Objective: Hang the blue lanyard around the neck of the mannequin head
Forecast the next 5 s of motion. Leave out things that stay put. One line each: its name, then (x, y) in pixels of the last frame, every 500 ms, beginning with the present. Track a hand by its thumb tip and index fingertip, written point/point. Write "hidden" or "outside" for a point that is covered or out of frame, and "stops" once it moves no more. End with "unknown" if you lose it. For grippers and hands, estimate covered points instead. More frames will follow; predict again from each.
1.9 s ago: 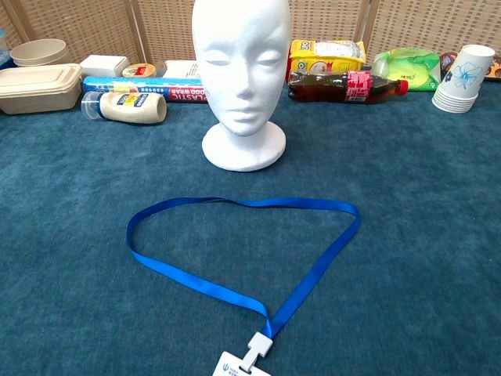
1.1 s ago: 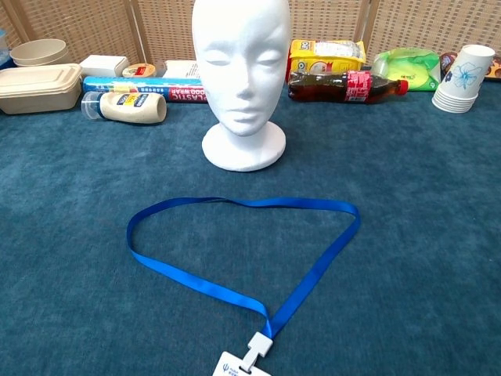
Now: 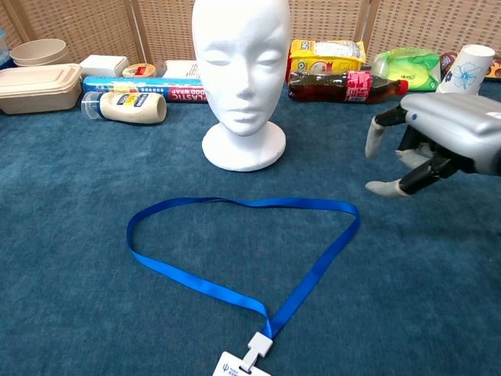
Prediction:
blue lanyard with badge: (247, 278) (247, 278) (246, 279) (244, 284) (243, 287) (243, 287) (243, 287) (245, 287) (245, 287) (251, 287) (253, 286)
right robot hand: (368, 186)/(370, 155) (359, 200)/(364, 179) (358, 210)/(365, 190) (349, 211)/(356, 191) (340, 214)/(348, 196) (334, 215)/(342, 197) (332, 218)/(341, 201) (337, 212)/(348, 202) (336, 213)/(346, 206) (345, 214)/(348, 207) (347, 212)/(347, 206)

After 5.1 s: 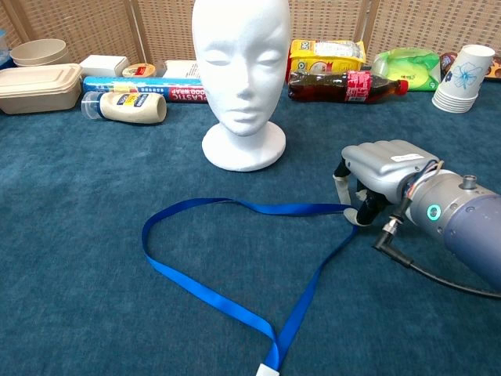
blue lanyard with badge: (253, 285) (253, 284) (253, 284) (254, 284) (257, 284) (260, 284) (266, 284) (268, 284) (264, 282) (253, 280) (228, 208)
left robot hand: outside (14, 170)/(13, 142) (84, 179)/(81, 164) (130, 204)/(125, 185) (153, 213)/(147, 196) (167, 217)/(159, 203) (171, 213)/(164, 206) (172, 212)/(166, 208) (165, 200)/(158, 198) (150, 179)/(144, 177) (119, 125)/(113, 122)
right robot hand: (346, 211)/(347, 205) (344, 208)/(344, 202) (347, 208)/(348, 202) (348, 207)/(349, 201) (352, 208)/(353, 202) (356, 208)/(357, 203) (362, 208)/(362, 202) (364, 208)/(365, 202) (356, 203)/(356, 197) (335, 194)/(335, 188) (323, 148)/(322, 141)

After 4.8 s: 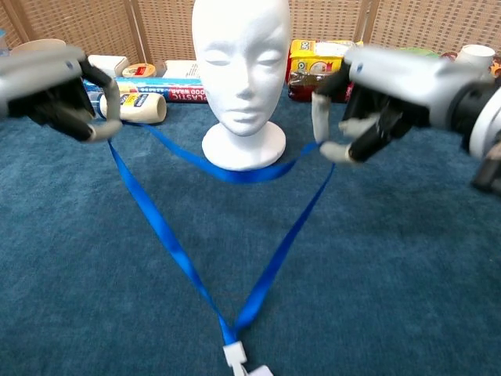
blue lanyard with badge: (229, 248) (227, 146) (234, 99) (246, 78) (248, 67) (250, 68) (253, 76) (253, 81) (268, 146) stops
left robot hand: (119, 125)/(113, 122) outside outside outside outside outside outside outside (166, 21)/(174, 0) (108, 26)/(116, 0) outside

